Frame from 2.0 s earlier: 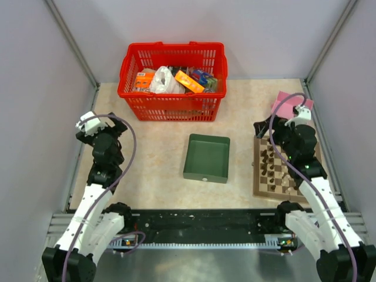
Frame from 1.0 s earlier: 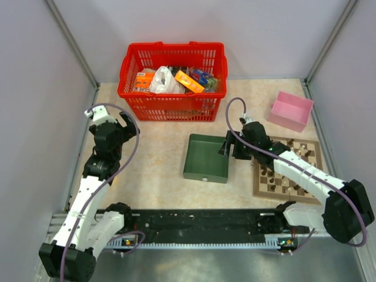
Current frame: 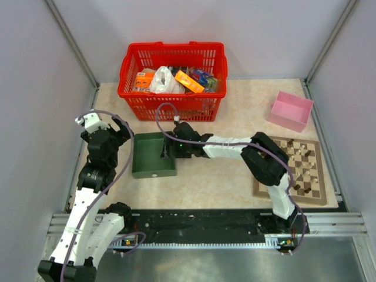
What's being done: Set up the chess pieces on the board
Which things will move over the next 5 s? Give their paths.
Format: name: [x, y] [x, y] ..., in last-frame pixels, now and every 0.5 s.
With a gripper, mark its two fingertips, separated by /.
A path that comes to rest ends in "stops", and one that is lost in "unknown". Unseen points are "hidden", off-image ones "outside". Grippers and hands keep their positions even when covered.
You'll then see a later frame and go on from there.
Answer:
wooden chessboard: [288, 169] [288, 169] [288, 169] [288, 169] [288, 169] [288, 169] [288, 169] [288, 169] [282, 169] [278, 168] [277, 168]
dark chess piece: hidden hidden [266, 159] [266, 159] [266, 159] [266, 159] [266, 159] [265, 159] [260, 160] [255, 160] [253, 159]
dark chess piece: [291, 142] [291, 142] hidden [291, 142] [291, 142] [291, 142] [291, 142] [291, 142] [283, 141] [280, 141] [278, 142]
dark chess piece: [308, 153] hidden hidden [308, 153] [308, 153] [308, 153] [308, 153] [308, 153] [301, 151] [297, 152] [295, 152]
robot's left gripper: [105, 133]/[126, 123] [111, 132]/[131, 123] [166, 119]/[186, 117] [209, 133]/[227, 138] [220, 139]/[236, 145] [224, 144]/[240, 150] [226, 147]/[242, 152] [227, 150]/[242, 155] [227, 149]/[243, 154] [226, 157]/[240, 159] [225, 156]/[240, 159]
robot's right gripper: [161, 157]/[175, 157] [177, 140]/[194, 140] [277, 117]/[296, 128] [313, 132]/[328, 150] [328, 148]/[337, 169] [329, 160]/[335, 179] [326, 166]/[330, 185] [324, 166]/[328, 185] [317, 162]/[322, 181] [308, 161]/[314, 180] [308, 163]/[314, 182]

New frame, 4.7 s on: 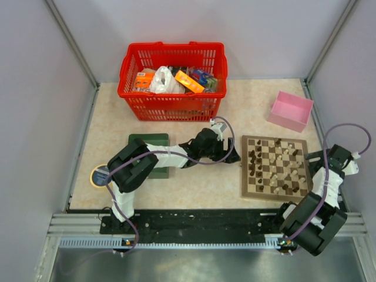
wooden chessboard: [277, 168] [277, 168] [274, 168] [268, 167] [259, 165] [248, 163] [237, 160] [233, 159] stops
dark chess piece: [253, 159] [253, 159] [251, 159] [244, 157] [235, 156] [224, 155] [214, 153] [210, 152] stops
dark chess piece: [278, 142] [278, 142] [276, 141] [269, 139] [261, 138] [250, 136] [239, 134] [233, 133] [232, 133] [232, 133] hidden
dark chess piece: [295, 152] [295, 152] [293, 152] [286, 150] [278, 148] [266, 146] [255, 143] [249, 141] [248, 141] [248, 141] hidden
robot's left gripper: [227, 156]/[241, 159] [225, 155]/[240, 158] [225, 154]/[239, 157] [224, 154]/[238, 157] [216, 157]/[230, 158] [211, 155]/[225, 156] [199, 153]/[214, 152] [196, 149]/[210, 148] [189, 147]/[204, 146] [166, 123]/[186, 121] [141, 130]/[160, 123]
robot's right gripper: [308, 160]/[314, 180] [310, 163]/[315, 183] [306, 158]/[311, 178] [297, 155]/[303, 174] [287, 153]/[293, 171] [272, 150]/[280, 167] [263, 148]/[271, 165] [256, 145]/[264, 162] [260, 149]/[271, 165] [250, 123]/[264, 129] [206, 146]/[218, 145]

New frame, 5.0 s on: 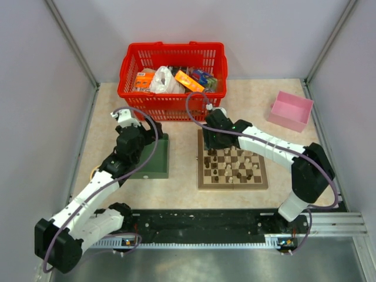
robot's right gripper: [206, 147]/[218, 145] [205, 147]/[213, 146] [207, 149]/[211, 149] [207, 149]/[210, 149] [205, 149]/[208, 149] [205, 148]/[207, 148] [205, 148]/[207, 148] [205, 149]/[208, 148] [204, 145]/[211, 144] [203, 160]/[211, 158] [203, 164]/[209, 163]

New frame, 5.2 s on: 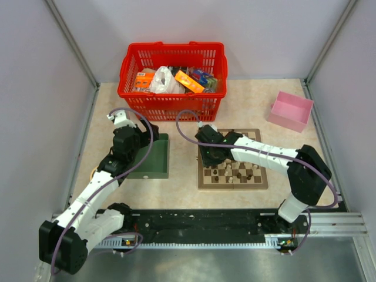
dark chess piece: [232, 133] [232, 133] [232, 133] hidden [232, 133] [232, 133] [232, 133] [232, 133] [232, 133] [232, 133] [224, 126]
robot's left gripper: [139, 134]/[156, 127] [138, 135]/[156, 127] [139, 135]/[157, 128] [140, 135]/[158, 129] [138, 131]/[157, 123] [140, 127]/[159, 119] stops
robot's right gripper: [204, 165]/[209, 164] [206, 165]/[208, 164] [206, 166]/[210, 165] [204, 156]/[213, 154] [229, 132]/[240, 134] [231, 122]/[238, 122] [230, 126]/[236, 126] [230, 129]/[235, 129] [230, 131]/[235, 131] [231, 131]/[233, 131] [229, 124]/[231, 124]

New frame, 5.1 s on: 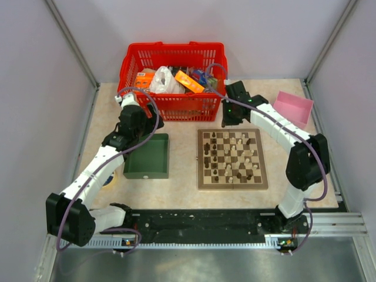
red shopping basket: [173, 81] [173, 81] [173, 81] [174, 78] [177, 75] stops
dark chess piece: [223, 125] [214, 123] [205, 122] [208, 122] [208, 129] [206, 133] stops
robot's left gripper: [143, 126]/[161, 118] [142, 126]/[161, 118] [153, 115]/[170, 110] [167, 101]/[182, 95] [172, 100]/[186, 94] [170, 111]/[185, 107] [169, 111]/[183, 107] [168, 110]/[183, 106] [165, 108]/[180, 104] stops
robot's right gripper: [223, 124]/[225, 124] [206, 125]/[208, 124] [204, 122]/[206, 122] [210, 122]/[212, 122] [206, 132]/[209, 132] [204, 132]/[206, 132] [205, 134]/[207, 134] [203, 135]/[210, 135] [203, 123]/[218, 123] [241, 133]/[252, 136] [243, 139]/[251, 141]

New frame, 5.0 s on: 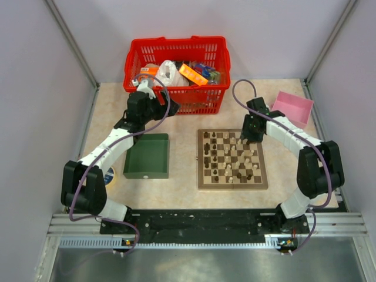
dark chess piece: [248, 141] [249, 140] [250, 140] [224, 135] [207, 136] [207, 138] stops
robot's left gripper: [164, 109]/[179, 105] [164, 110]/[179, 106] [164, 111]/[179, 107] [163, 111]/[179, 106] [161, 110]/[176, 106] [159, 111]/[175, 107] [158, 112]/[173, 107] stops
robot's right gripper: [243, 139]/[251, 141] [247, 140]/[252, 141] [251, 140]/[251, 140] [219, 123]/[220, 123] [208, 136]/[209, 136] [207, 138]/[208, 138] [206, 137]/[207, 137] [206, 138]/[207, 137] [206, 138]/[208, 137] [203, 139]/[209, 138] [211, 131]/[230, 131]

